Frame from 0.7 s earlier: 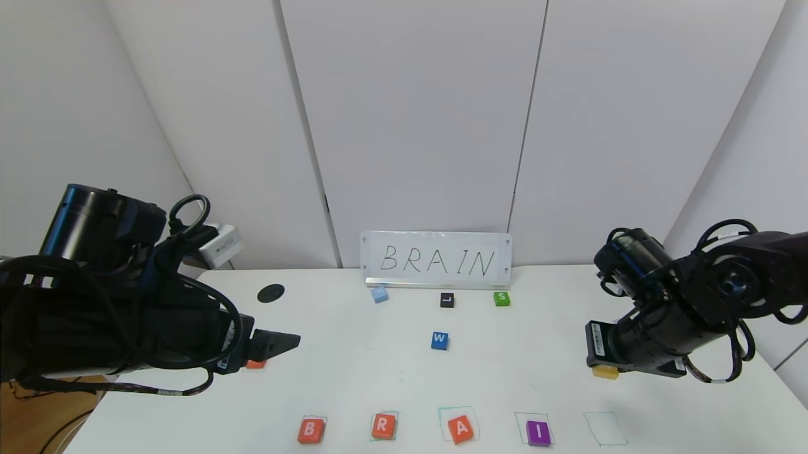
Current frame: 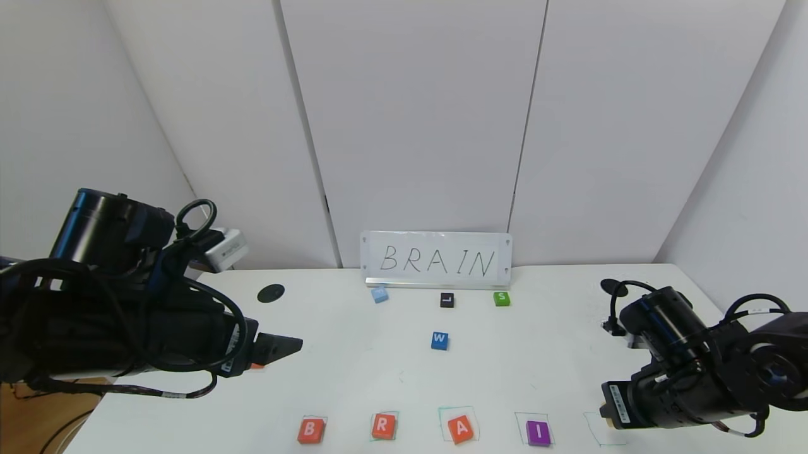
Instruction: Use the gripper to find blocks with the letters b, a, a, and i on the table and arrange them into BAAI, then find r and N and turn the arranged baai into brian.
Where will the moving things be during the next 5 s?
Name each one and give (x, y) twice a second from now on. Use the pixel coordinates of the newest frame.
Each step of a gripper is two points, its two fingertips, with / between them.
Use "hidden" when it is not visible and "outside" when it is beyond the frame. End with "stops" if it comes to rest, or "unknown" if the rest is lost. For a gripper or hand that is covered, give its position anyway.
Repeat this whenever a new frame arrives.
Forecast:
robot's left gripper: (233, 329)/(297, 346) (236, 332)/(299, 349) (237, 332)/(299, 349) (236, 332)/(299, 349) (236, 332)/(299, 349) (236, 333)/(299, 350) (237, 333)/(300, 351) (238, 334)/(301, 352) (237, 333)/(300, 351) (233, 327)/(298, 346) (194, 340)/(267, 365)
robot's right gripper: (613, 424)/(632, 424) (613, 437)/(631, 437) (616, 449)/(634, 448) (608, 446)/(626, 445) (607, 445)/(625, 444) (605, 442)/(623, 441) (605, 440)/(622, 440) (593, 441)/(634, 439) (589, 439)/(642, 438) (592, 424)/(652, 424) (632, 414)/(704, 413)

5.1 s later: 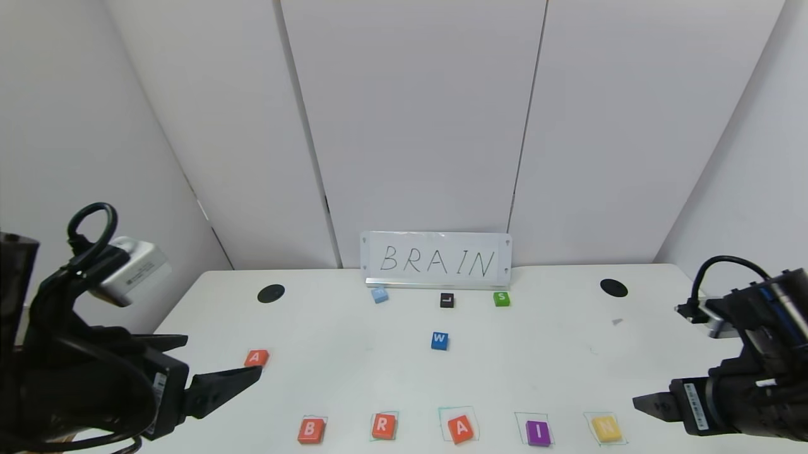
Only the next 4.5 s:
robot's left gripper: (174, 349)/(250, 377) (77, 402)/(161, 448) outside outside outside outside outside outside outside outside
robot's right gripper: (653, 415)/(729, 413) (771, 442)/outside outside outside stops

